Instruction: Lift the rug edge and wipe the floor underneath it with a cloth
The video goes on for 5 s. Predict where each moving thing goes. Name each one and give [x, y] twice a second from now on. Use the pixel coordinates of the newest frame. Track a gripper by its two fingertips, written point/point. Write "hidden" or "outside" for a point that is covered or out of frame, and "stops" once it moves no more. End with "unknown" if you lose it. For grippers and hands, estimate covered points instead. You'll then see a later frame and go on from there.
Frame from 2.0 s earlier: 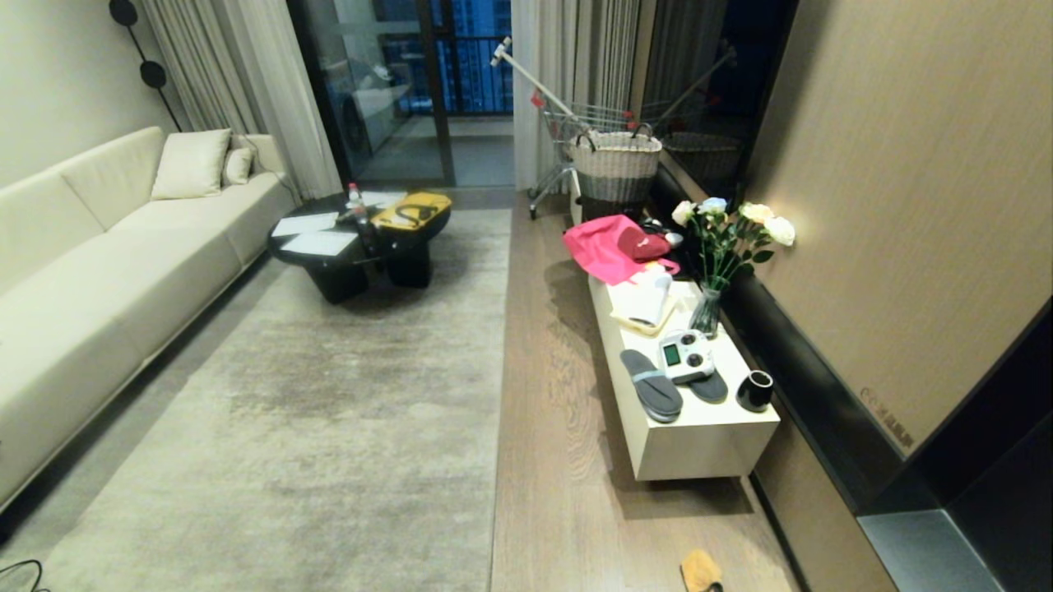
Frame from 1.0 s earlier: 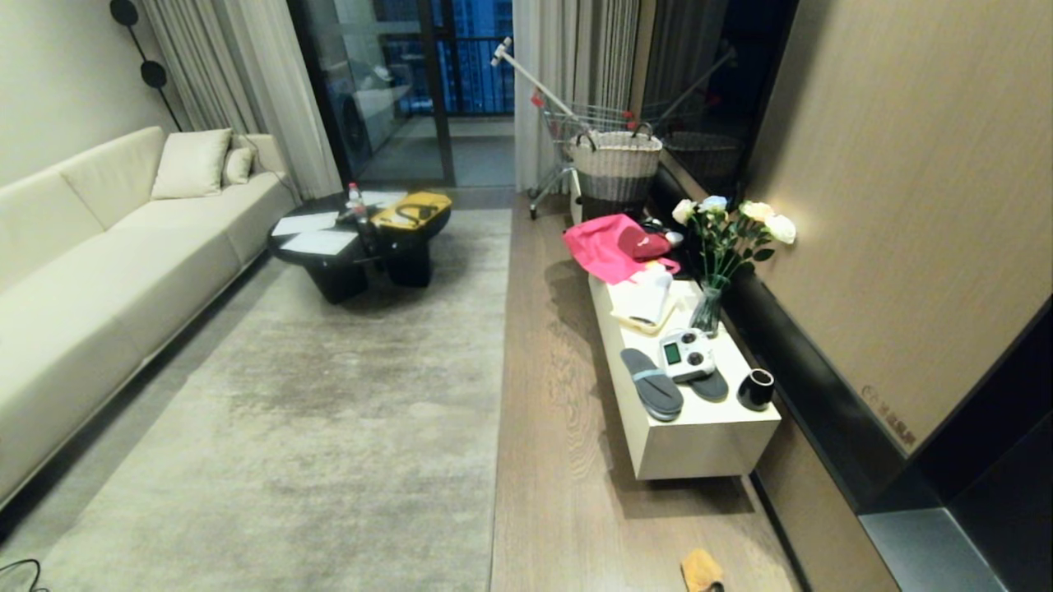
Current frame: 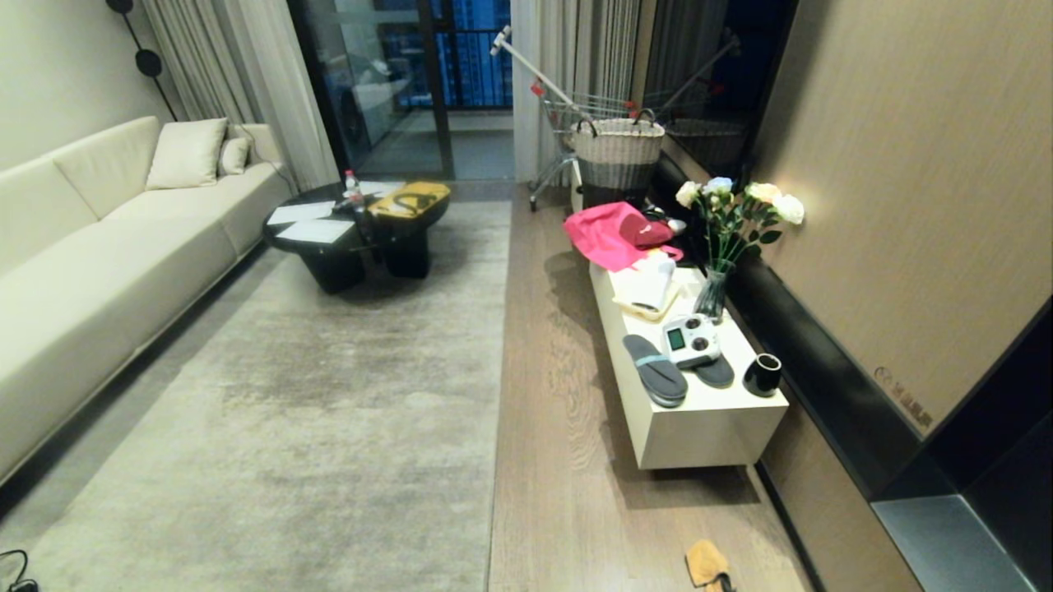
orange and dark grey cloth: [709, 571] [713, 564] [719, 556] [728, 545] [736, 534] [740, 526] stops

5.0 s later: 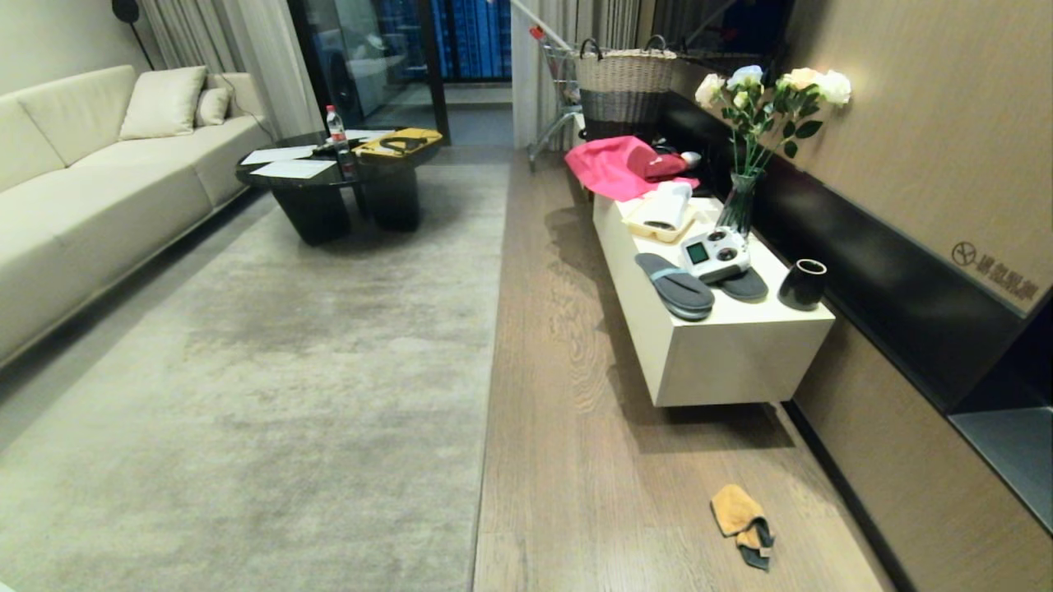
orange and dark grey cloth: [742, 523] [742, 523] [742, 523] [742, 523] [743, 511] [745, 488] [747, 462] [752, 438] [759, 414] [768, 391] [778, 370]

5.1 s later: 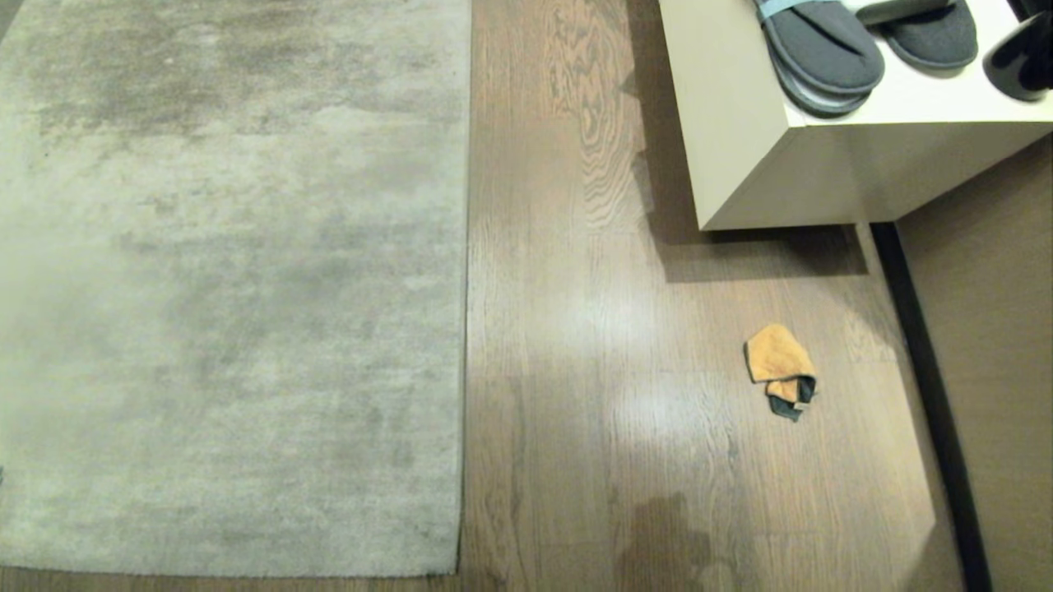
orange and dark grey cloth: [780, 367] [797, 346] [814, 325] [837, 302] [866, 280] [899, 260] [909, 255] stops

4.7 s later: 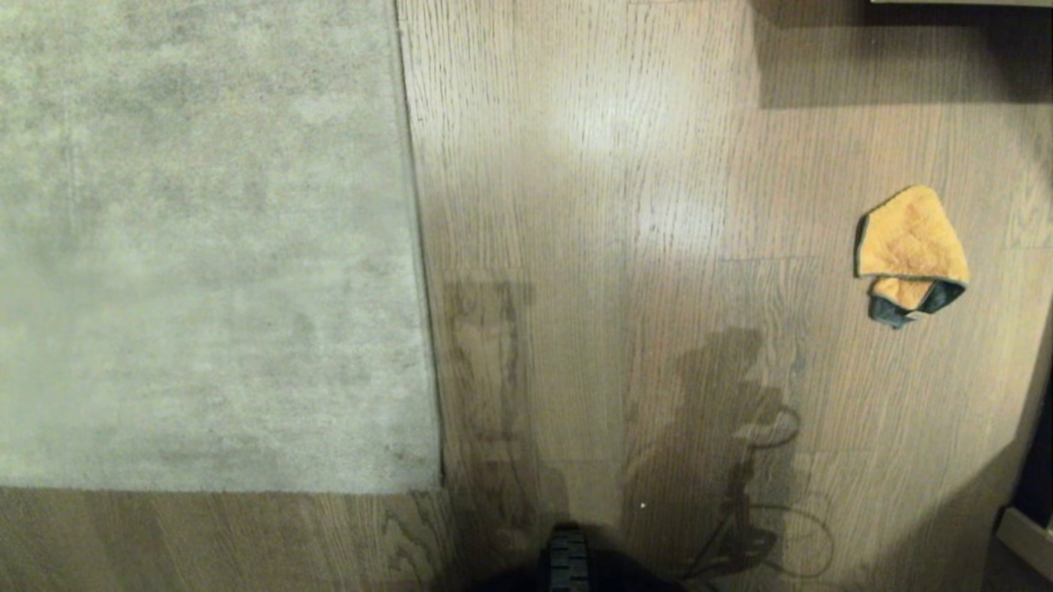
robot's right gripper: outside outside outside outside outside outside outside outside outside [1027, 322]/outside [973, 275]/outside

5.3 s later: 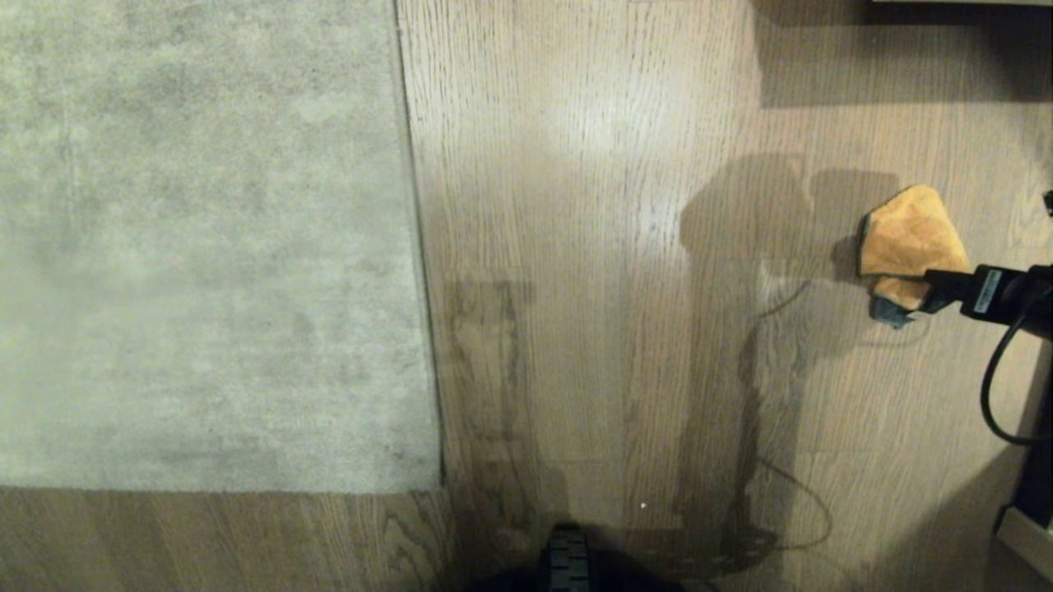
orange and dark grey cloth: [910, 255] [910, 255] [910, 255] [910, 255] [915, 255] [928, 255] [945, 260] [987, 299] [1028, 337] [1043, 463] [1040, 546]
robot's right gripper: [948, 270]/[1044, 286] [917, 264]/[1008, 280] [907, 262]/[995, 279] [902, 257]/[988, 274] [920, 260]/[962, 268] [936, 265]/[946, 266] [968, 259]/[978, 261] [1033, 271]/[1045, 272] outside outside outside

